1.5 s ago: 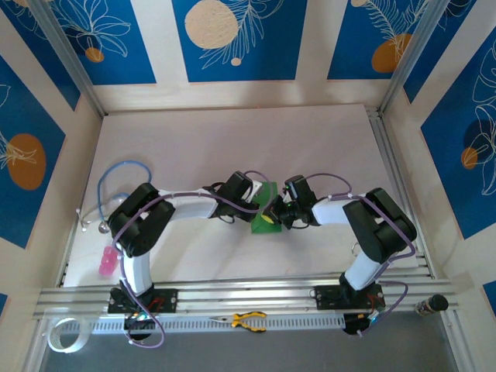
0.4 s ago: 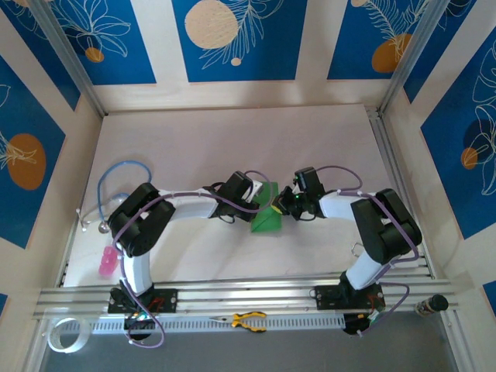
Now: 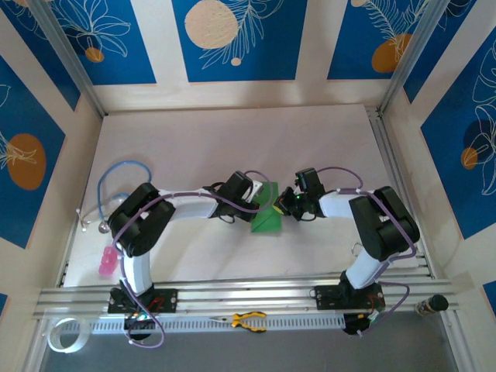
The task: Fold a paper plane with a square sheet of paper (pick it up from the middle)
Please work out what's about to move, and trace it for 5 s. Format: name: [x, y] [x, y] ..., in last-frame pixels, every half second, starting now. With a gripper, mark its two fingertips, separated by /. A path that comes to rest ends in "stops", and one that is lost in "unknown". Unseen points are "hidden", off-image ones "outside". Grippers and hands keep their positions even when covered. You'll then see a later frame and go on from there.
robot's left gripper: [254, 212]/[254, 212] [254, 212]/[254, 212] [254, 212]/[254, 212] [249, 210]/[255, 212] [260, 212]/[261, 212] [262, 222]/[262, 222] [263, 223]/[263, 223] [259, 227]/[260, 227] [257, 230]/[257, 230] [254, 234]/[254, 234] [262, 218]/[262, 218]
robot's right gripper: [276, 206]/[276, 206] [268, 204]/[269, 204] [267, 213]/[267, 213] stops

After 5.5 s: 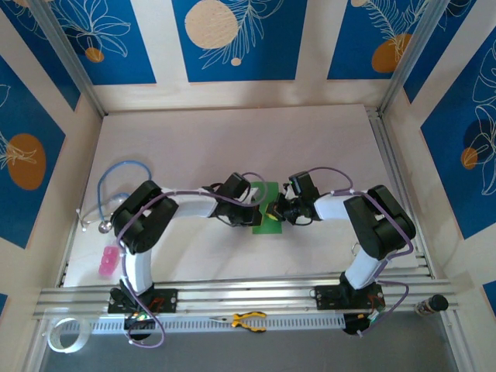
robot's left gripper: [260, 225]/[260, 225] [259, 226]/[260, 226] [259, 226]/[260, 226] [259, 226]/[260, 226] [259, 226]/[260, 226] [259, 226]/[260, 226] [259, 226]/[260, 226] [261, 224]/[261, 224] [269, 220]/[270, 220] [267, 225]/[268, 225] [259, 233]/[259, 233]
robot's right gripper: [267, 212]/[268, 213] [264, 215]/[264, 215] [273, 208]/[274, 208] [272, 198]/[272, 198] [269, 213]/[269, 213] [282, 205]/[283, 205] [270, 210]/[270, 210] stops

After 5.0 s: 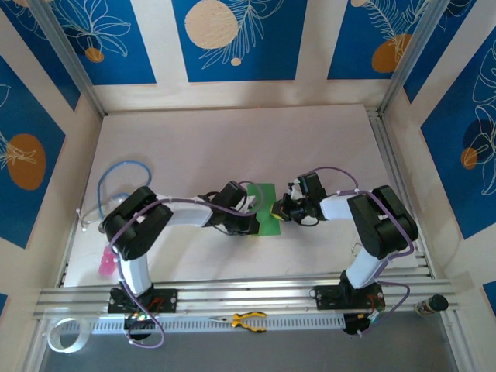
robot's left gripper: [258, 233]/[259, 233] [255, 235]/[255, 235] [257, 228]/[258, 228] [256, 230]/[256, 230] [255, 230]/[256, 230] [255, 229]/[256, 229] [259, 236]/[260, 235] [262, 214]/[263, 214] [258, 224]/[258, 224] stops
robot's right gripper: [272, 213]/[273, 213] [272, 212]/[272, 213] [272, 212]/[273, 212] [261, 213]/[261, 213] [261, 220]/[261, 220] [276, 207]/[276, 207] [280, 205]/[282, 207] [276, 228]/[282, 231] [278, 234]/[284, 238] [273, 230]/[280, 234] [269, 217]/[277, 223]

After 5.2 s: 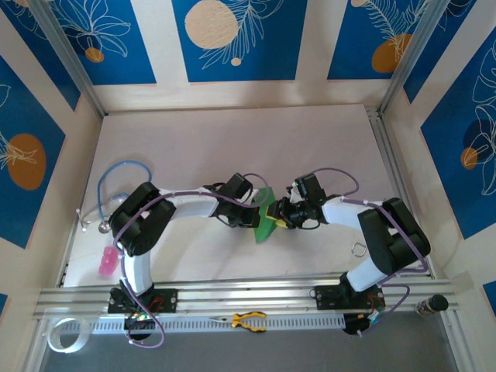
green folded paper: [265, 215] [267, 215] [267, 215] [272, 200] [282, 192] [277, 197] [263, 202] [263, 202] [261, 204] [254, 207] [250, 208]
robot's left gripper: [257, 226]/[258, 226] [258, 226]/[258, 226] [258, 226]/[258, 226] [244, 208]/[250, 208] [207, 200]/[215, 198] [184, 201]/[194, 197] [185, 205]/[197, 202] [220, 210]/[229, 208] [233, 211]/[240, 208] [234, 213]/[241, 210] [232, 217]/[238, 214]
robot's right gripper: [268, 215]/[275, 220] [268, 210]/[275, 215] [272, 210]/[273, 211] [277, 197]/[278, 197] [289, 181]/[289, 181] [267, 193]/[268, 192] [243, 205]/[254, 203] [272, 199]/[273, 199] [274, 205]/[274, 205] [261, 213]/[261, 213] [260, 213]/[260, 213]

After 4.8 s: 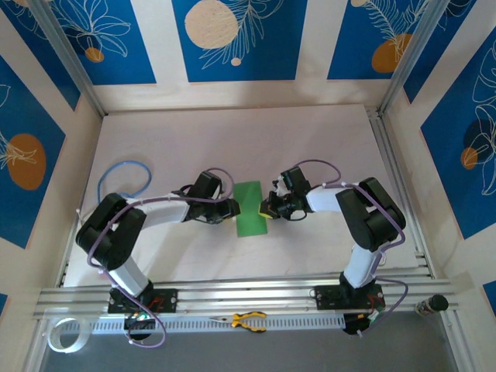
robot's left gripper: [231, 216]/[238, 213] [232, 217]/[237, 215] [235, 216]/[237, 215] [234, 216]/[238, 214] [235, 215]/[238, 214] [236, 215]/[240, 213] [237, 214]/[241, 211] [238, 212]/[241, 210] [238, 214]/[238, 214] [240, 210]/[240, 210] [240, 210]/[240, 210]
robot's right gripper: [260, 213]/[261, 213] [260, 213]/[260, 213] [260, 213]/[260, 213] [260, 213]/[260, 213] [260, 213]/[260, 213] [260, 213]/[261, 213] [261, 213]/[261, 213] [261, 213]/[261, 213] [260, 211]/[265, 214] [242, 228]/[249, 221] [236, 235]/[243, 225]

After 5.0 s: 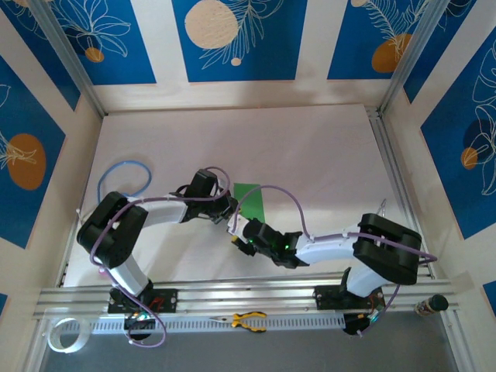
green folded paper: [250, 210] [249, 212] [250, 210] [250, 210] [250, 210] [250, 210] [250, 210] [250, 210] [249, 213] [246, 217] [245, 219]
robot's left gripper: [240, 210]/[240, 210] [240, 210]/[240, 210] [240, 210]/[240, 210] [240, 209]/[240, 209] [240, 209]/[240, 209] [240, 209]/[240, 209] [240, 209]/[240, 209] [240, 209]/[240, 209] [232, 211]/[238, 207] [225, 191]/[232, 187] [242, 192]/[244, 191]
robot's right gripper: [237, 235]/[243, 225] [240, 232]/[245, 225] [253, 222]/[260, 213] [240, 238]/[248, 223] [240, 233]/[245, 224] [241, 229]/[244, 224] [242, 228]/[244, 224] [244, 226]/[245, 225] [248, 225]/[249, 225] [242, 228]/[242, 228] [240, 231]/[241, 231]

